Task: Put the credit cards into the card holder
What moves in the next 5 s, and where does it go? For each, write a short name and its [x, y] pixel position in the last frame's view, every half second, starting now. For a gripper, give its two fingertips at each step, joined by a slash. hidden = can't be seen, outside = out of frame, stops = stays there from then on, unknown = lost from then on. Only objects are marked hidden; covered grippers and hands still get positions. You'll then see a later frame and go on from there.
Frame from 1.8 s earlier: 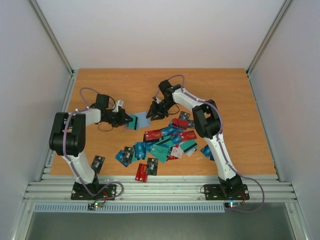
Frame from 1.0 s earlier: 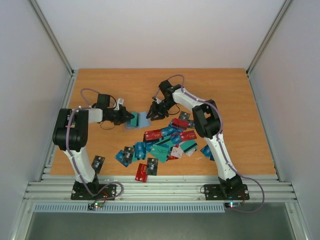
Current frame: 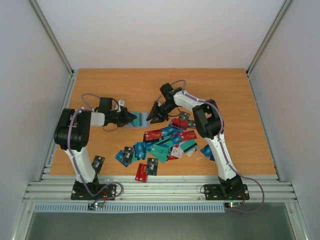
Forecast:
robot's left gripper: [137, 117]/[137, 117] [138, 117]/[138, 117] [140, 117]/[140, 117] [141, 117]/[141, 117] [141, 117]/[141, 117] [141, 120]/[144, 118] [136, 120]/[141, 117] stops

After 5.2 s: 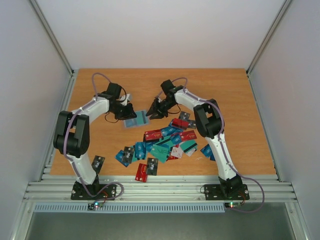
teal credit card: [142, 118] [141, 118] [141, 117] [141, 117] [141, 117] [141, 117] [141, 117] [138, 117] [135, 118] [130, 118] [130, 118]
robot's left gripper: [135, 117]/[137, 116] [138, 120]/[138, 120] [138, 122]/[138, 122] [138, 122]/[138, 122] [139, 122]/[139, 122] [139, 122]/[139, 122] [139, 122]/[139, 122] [139, 121]/[139, 121] [135, 113]/[135, 113] [125, 113]/[126, 113] [120, 117]/[123, 116]
robot's right gripper: [146, 116]/[149, 118] [145, 113]/[147, 114] [144, 118]/[147, 119] [144, 118]/[147, 119] [144, 117]/[148, 118] [143, 118]/[147, 119] [142, 118]/[146, 119] [139, 118]/[142, 118] [137, 116]/[140, 116] [130, 117]/[133, 117] [127, 115]/[130, 116]

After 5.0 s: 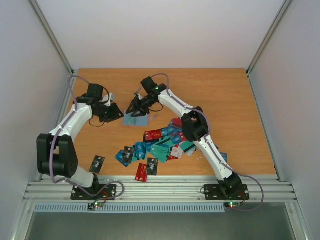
robot's left gripper: [120, 117]/[124, 116] [121, 118]/[127, 116] [125, 128]/[132, 127] [124, 147]/[130, 146] [119, 169]/[126, 166] [126, 172]/[133, 169] [131, 175]/[138, 172] [131, 175]/[139, 173] [131, 180]/[139, 178] [134, 181]/[142, 178] [139, 180]/[143, 179]
robot's right gripper: [127, 114]/[130, 115] [147, 115]/[151, 115] [169, 131]/[174, 130] [169, 148]/[175, 147] [157, 158]/[162, 156] [153, 161]/[157, 159] [149, 162]/[153, 161] [148, 163]/[152, 162] stops

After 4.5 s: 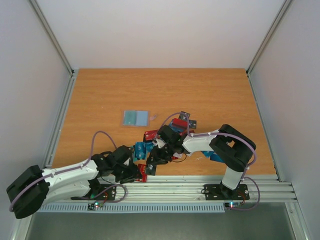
red VIP credit card: [142, 173] [143, 173] [142, 171] [140, 162] [142, 143] [150, 116] [151, 107] [155, 101] [158, 98] stops
robot's left gripper: [135, 181]/[142, 178] [139, 180]/[142, 178] [142, 176]/[142, 176] [137, 168]/[137, 168] [140, 147]/[140, 147] [148, 121]/[148, 121] [148, 112]/[148, 112] [153, 106]/[153, 106] [155, 104]/[155, 104] [156, 104]/[157, 104] [155, 102]/[156, 102]
robot's right gripper: [148, 165]/[151, 164] [147, 165]/[150, 164] [147, 165]/[150, 164] [149, 163]/[153, 162] [150, 143]/[156, 141] [153, 119]/[156, 118] [164, 100]/[165, 100] [163, 102]/[162, 101] stops

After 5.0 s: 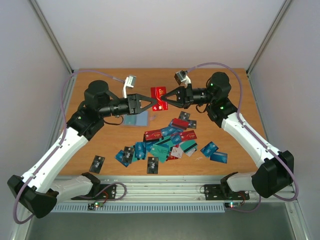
red VIP credit card: [159, 98] [151, 96] [141, 96] [131, 106] [131, 108] [131, 110] [132, 111] [132, 112] [133, 113] [133, 115] [133, 117]
robot's left gripper: [155, 102]/[156, 102] [156, 100]/[156, 100] [137, 100]/[137, 100] [130, 107]/[130, 107] [130, 109]/[130, 109] [129, 112]/[129, 112] [130, 113]/[130, 113] [131, 113]/[131, 113] [131, 114]/[131, 114] [132, 118]/[132, 118] [132, 118]/[132, 118]
robot's right gripper: [161, 100]/[161, 100] [161, 100]/[160, 100] [160, 104]/[162, 103] [153, 115]/[156, 116] [146, 117]/[149, 117] [143, 121]/[146, 121] [144, 121]/[147, 121] [146, 122]/[149, 122] [147, 122]/[149, 122] [147, 119]/[149, 120] [147, 118]/[149, 119]

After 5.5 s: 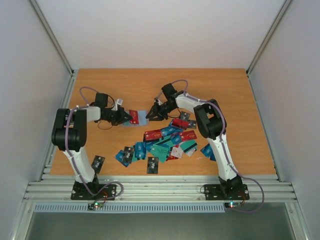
red VIP credit card: [134, 117] [133, 119] [134, 118] [135, 117] [138, 117] [140, 117] [141, 116] [141, 116] [141, 116] [140, 116] [137, 117]
robot's left gripper: [133, 118]/[133, 118] [131, 120]/[131, 120] [132, 119]/[132, 119] [134, 118]/[134, 118] [137, 118]/[137, 118] [138, 119]/[138, 118] [140, 119]/[141, 118] [140, 118]/[140, 117] [140, 120]/[142, 119] [136, 121]/[142, 118] [132, 122]/[143, 117]

